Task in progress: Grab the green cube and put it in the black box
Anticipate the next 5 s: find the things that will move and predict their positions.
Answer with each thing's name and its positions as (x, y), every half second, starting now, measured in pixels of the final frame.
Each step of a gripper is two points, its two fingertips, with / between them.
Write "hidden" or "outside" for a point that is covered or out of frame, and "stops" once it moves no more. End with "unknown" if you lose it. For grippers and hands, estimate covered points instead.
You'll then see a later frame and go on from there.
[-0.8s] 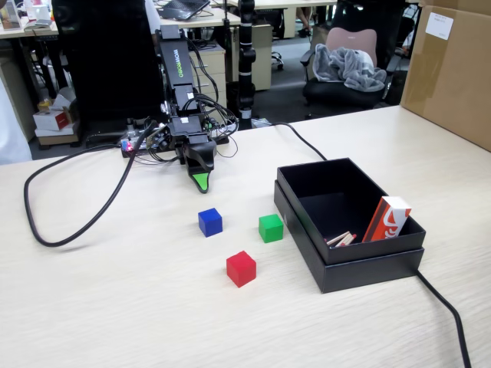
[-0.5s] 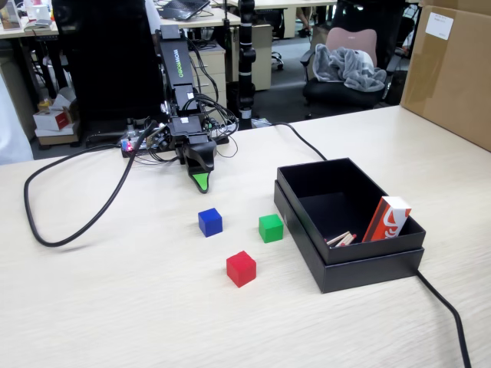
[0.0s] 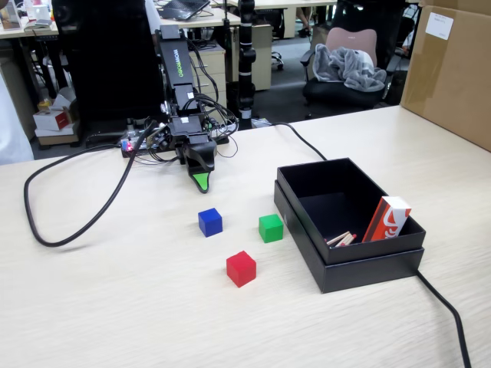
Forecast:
green cube: (271, 228) (271, 228) (271, 228) (271, 228) (271, 228) (270, 224) (277, 175) (288, 175) (299, 189) (309, 203) (311, 206)
black robot gripper: (205, 192)/(209, 171) (204, 186)/(213, 176) (228, 163)/(237, 156) (269, 204)/(283, 211) (270, 219)/(282, 231) (269, 223)/(277, 236) (277, 175)/(287, 186) (288, 171)/(302, 179) (299, 180)/(317, 185) (311, 190)/(332, 190) (290, 145)/(313, 131)

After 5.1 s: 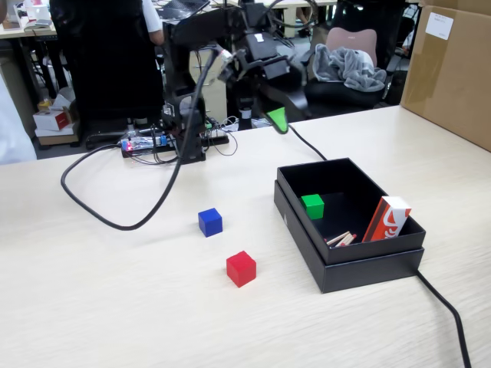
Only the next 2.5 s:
black robot gripper: (284, 133)/(308, 116) (217, 166)/(225, 156) (203, 189)/(206, 174) (201, 192)/(204, 170) stops

